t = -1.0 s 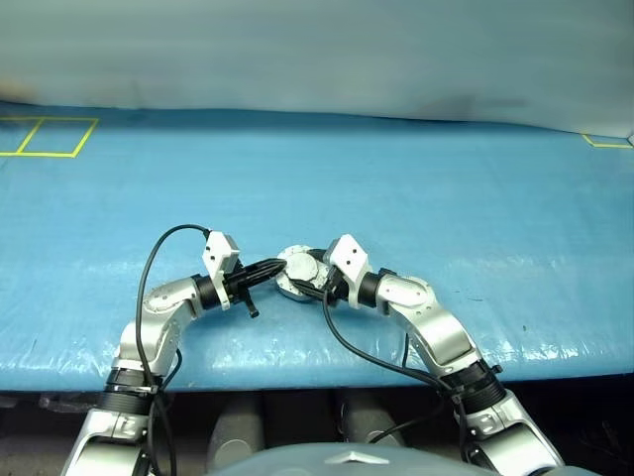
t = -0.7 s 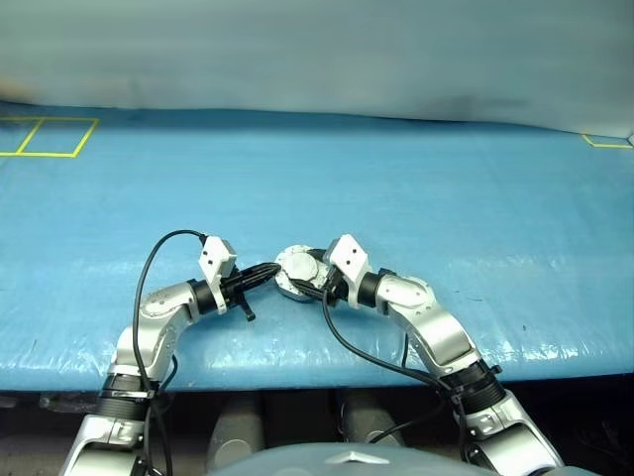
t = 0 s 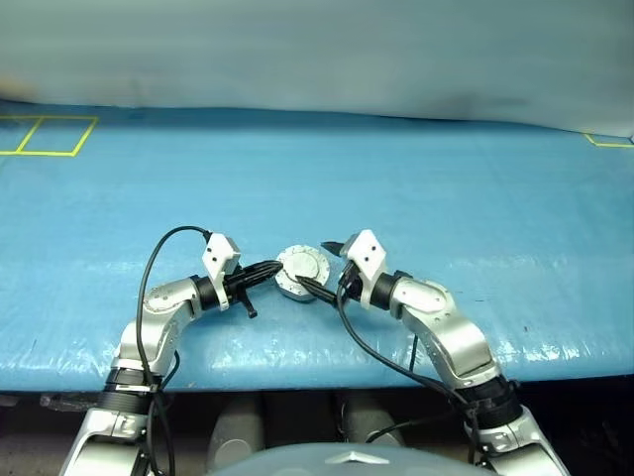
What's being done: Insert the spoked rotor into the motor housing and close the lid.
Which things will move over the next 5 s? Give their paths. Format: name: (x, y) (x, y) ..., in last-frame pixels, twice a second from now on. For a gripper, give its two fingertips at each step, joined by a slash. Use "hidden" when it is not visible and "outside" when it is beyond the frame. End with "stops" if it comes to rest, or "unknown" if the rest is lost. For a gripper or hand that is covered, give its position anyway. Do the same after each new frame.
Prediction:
round silver motor housing with lid: (301, 273) (301, 273) (301, 273) (297, 273) (292, 273) (288, 272) (306, 261) (326, 233) (311, 231) (296, 229) (281, 225)
left gripper: (280, 262)/(283, 266) (280, 262)/(283, 266) (279, 262)/(282, 266) (275, 262)/(278, 266) (270, 263)/(273, 266) (267, 260)/(269, 263) (266, 249)/(266, 252) (284, 243)/(280, 253) (289, 230)/(285, 243) (294, 219)/(290, 236) (292, 213)/(288, 229)
right gripper: (295, 277)/(321, 244) (323, 271)/(347, 271) (307, 269)/(319, 280) (313, 269)/(319, 278) (313, 271)/(317, 278) (308, 269)/(312, 277) (328, 250)/(330, 261) (351, 225)/(352, 236) (337, 221)/(339, 232) (325, 219)/(326, 230) (321, 216)/(324, 227)

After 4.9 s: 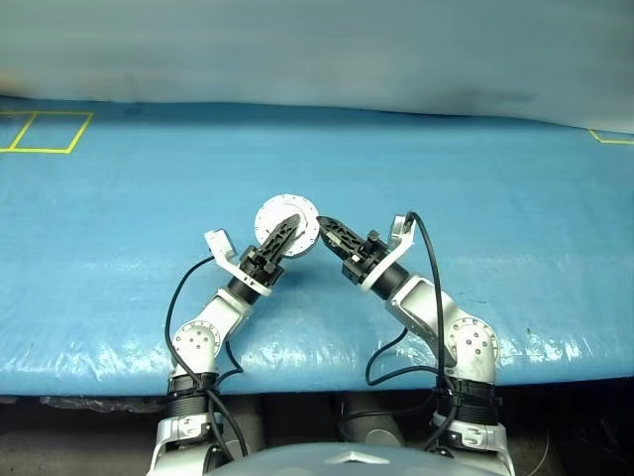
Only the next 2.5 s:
round silver motor housing with lid: (287, 226) (258, 222) (214, 217) (193, 218) (196, 219) (189, 220)
left gripper: (298, 214)/(294, 230) (266, 210)/(264, 226) (219, 201)/(221, 219) (181, 186)/(196, 202) (191, 177)/(231, 182) (289, 236)/(313, 269)
right gripper: (317, 217)/(320, 228) (336, 210)/(338, 221) (349, 203)/(351, 214) (357, 201)/(361, 211) (366, 204)/(386, 204) (363, 246)/(390, 229)

